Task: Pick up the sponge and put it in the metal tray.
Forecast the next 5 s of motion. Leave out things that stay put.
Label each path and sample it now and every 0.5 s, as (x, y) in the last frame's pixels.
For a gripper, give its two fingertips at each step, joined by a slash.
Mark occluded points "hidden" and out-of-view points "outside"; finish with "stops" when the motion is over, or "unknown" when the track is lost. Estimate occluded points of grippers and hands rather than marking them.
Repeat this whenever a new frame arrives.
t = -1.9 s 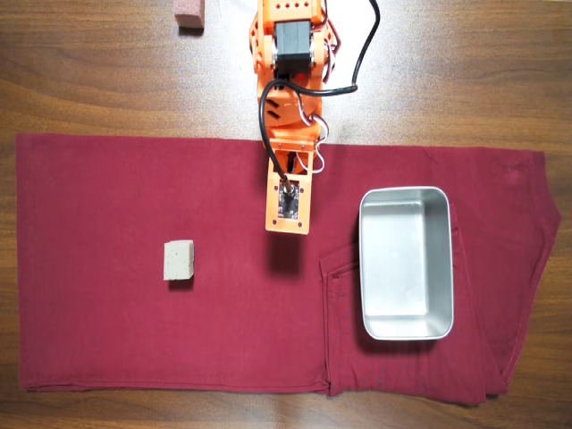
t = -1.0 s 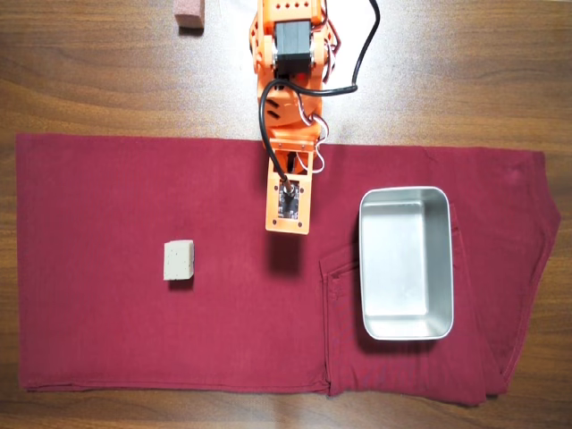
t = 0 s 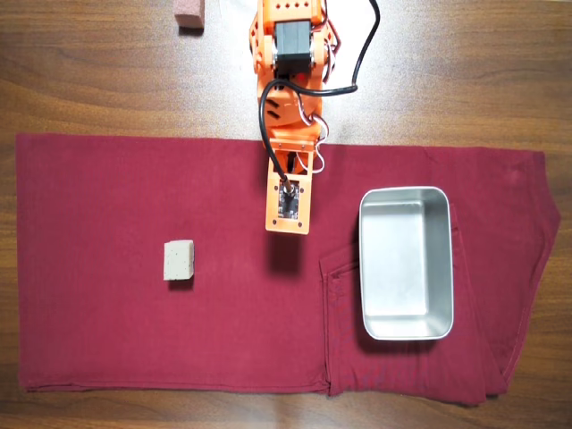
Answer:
beige sponge: (179, 260) (179, 260) (179, 260) (179, 260) (179, 260) hidden hidden (231, 356) (357, 275) (399, 264) (393, 278)
orange robot gripper: (284, 213)/(291, 213) (238, 216)/(259, 230) (192, 220)/(226, 247) (146, 223)/(193, 264) (158, 253)/(200, 290) (163, 262)/(205, 309) (164, 260)/(188, 275) (212, 349)/(249, 360) (340, 278)/(373, 274) (388, 258)/(455, 241) (360, 270)/(431, 253)

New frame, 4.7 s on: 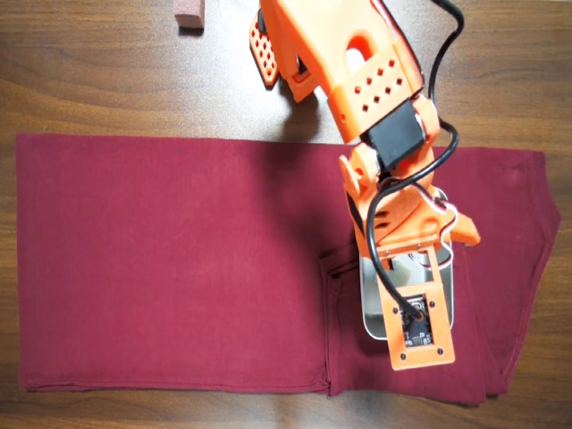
orange robot gripper: (386, 264)/(477, 241) (343, 274)/(399, 260) (300, 285)/(322, 279) (277, 250)/(284, 250) (274, 213)/(281, 214) stops

